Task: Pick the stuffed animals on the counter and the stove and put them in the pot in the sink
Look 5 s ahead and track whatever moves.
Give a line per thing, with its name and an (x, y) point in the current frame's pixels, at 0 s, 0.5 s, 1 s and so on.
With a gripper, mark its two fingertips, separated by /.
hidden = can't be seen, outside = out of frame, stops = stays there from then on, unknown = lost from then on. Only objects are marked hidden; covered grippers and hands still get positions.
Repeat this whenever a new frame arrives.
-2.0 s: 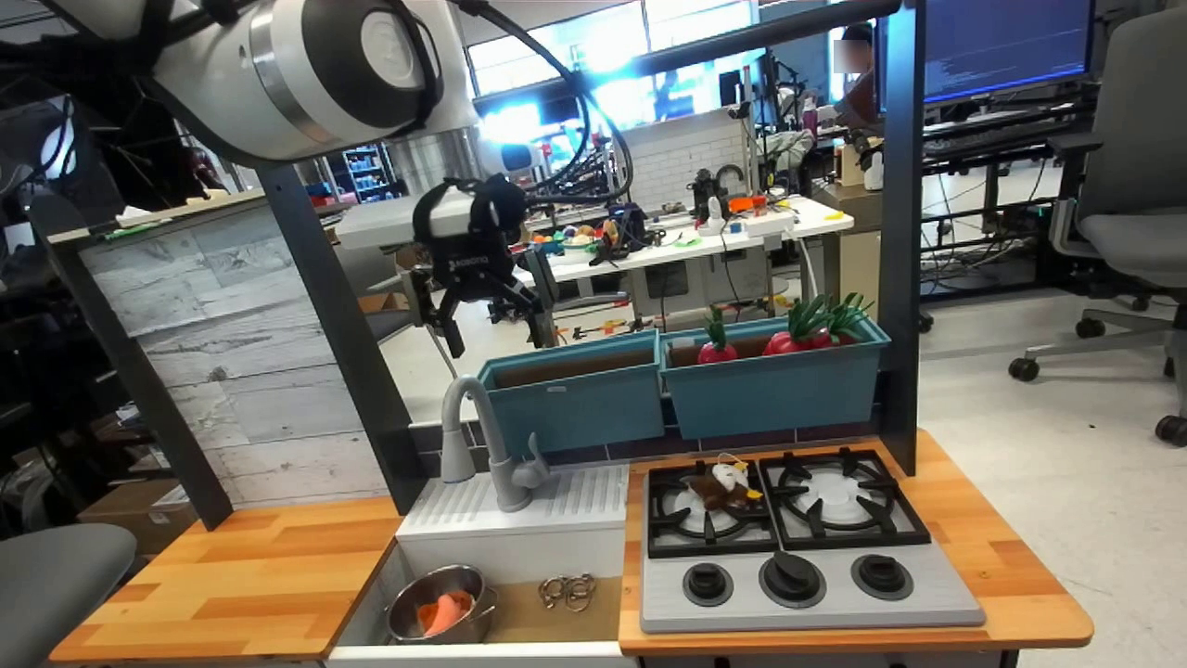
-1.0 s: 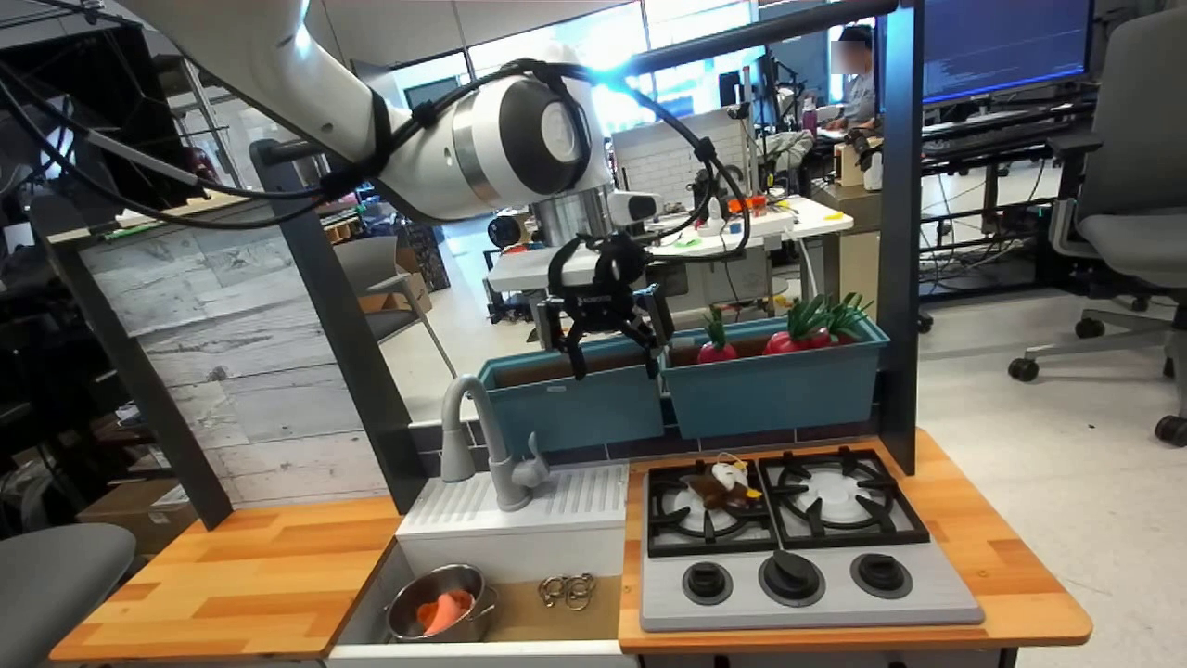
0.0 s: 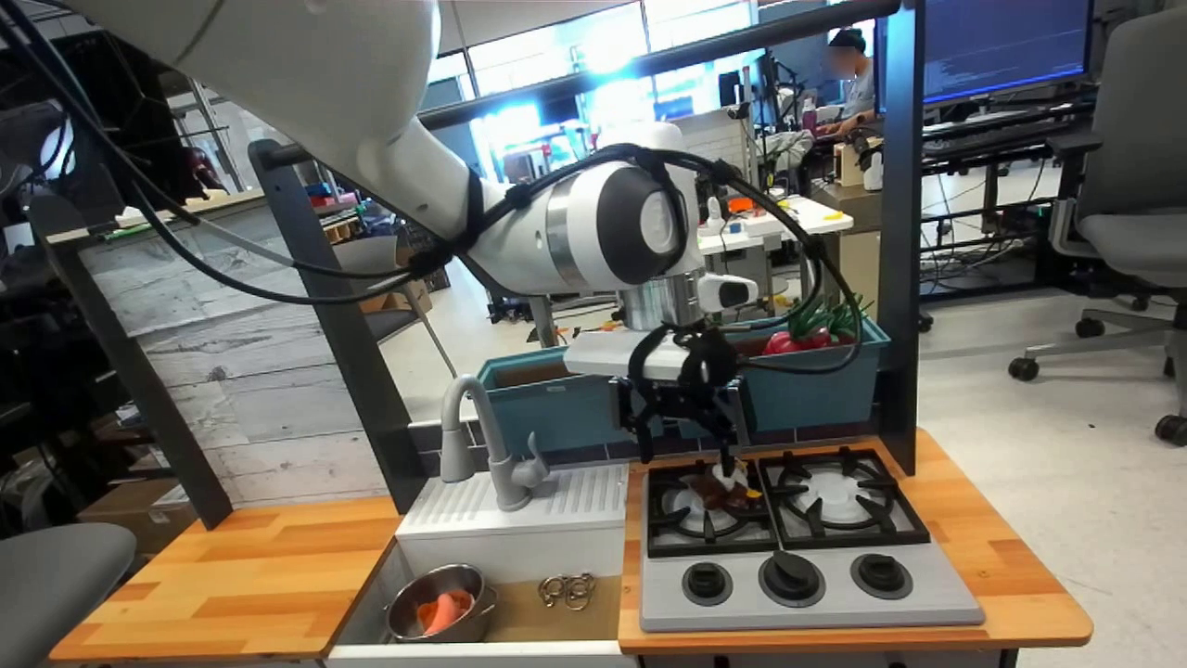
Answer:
brown and white plush eagle: (723, 488) (723, 488) (721, 488) (716, 488) (714, 492) (656, 475) (597, 485) (538, 532) (478, 579) (443, 617) (438, 596)
gripper: (730, 474)/(655, 464) (740, 467)/(671, 456) (737, 471)/(679, 461) (732, 475)/(713, 471) (724, 479)/(715, 477) (688, 430)/(680, 429) (599, 465)/(591, 465) (541, 520)/(532, 523) (484, 552)/(475, 557) (435, 599)/(427, 606) (429, 574)/(421, 581)

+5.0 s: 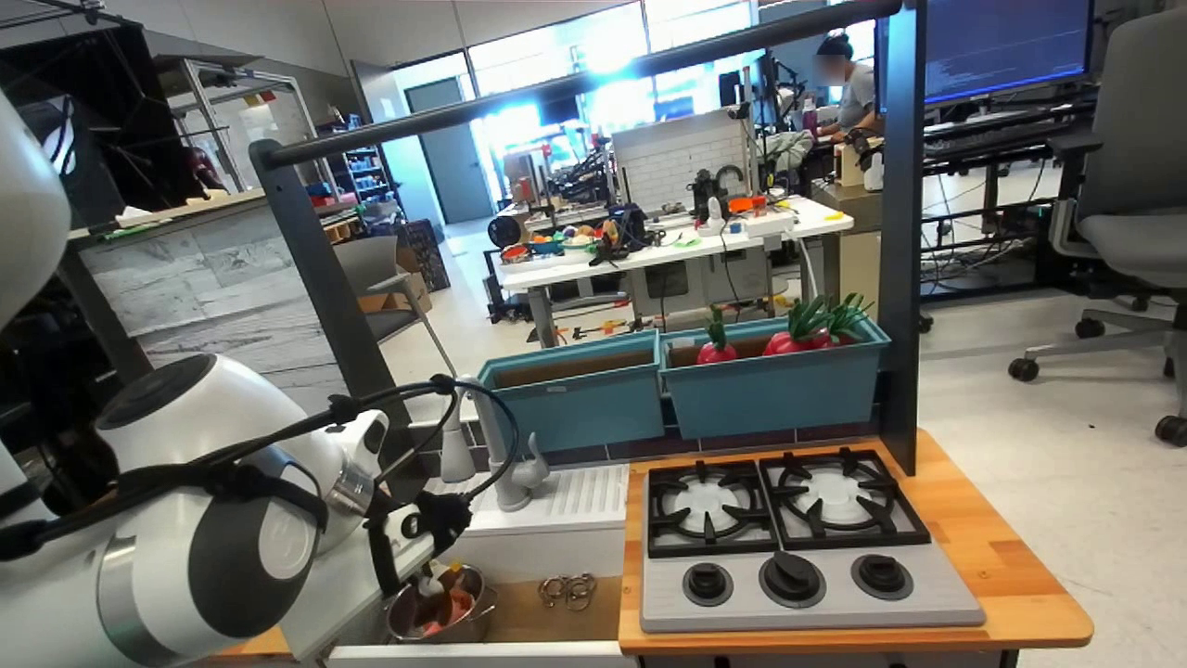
brown and white plush eagle: (438, 596) (422, 568) (443, 586) stops
gripper: (429, 574)/(421, 581) (418, 541)/(410, 547) (425, 525)/(395, 551) (425, 498)/(360, 546) (395, 467)/(318, 510) (326, 455)/(220, 497) (319, 462)/(208, 505) (335, 584)/(215, 632) (210, 522)/(81, 578) (117, 424)/outside (120, 421)/outside

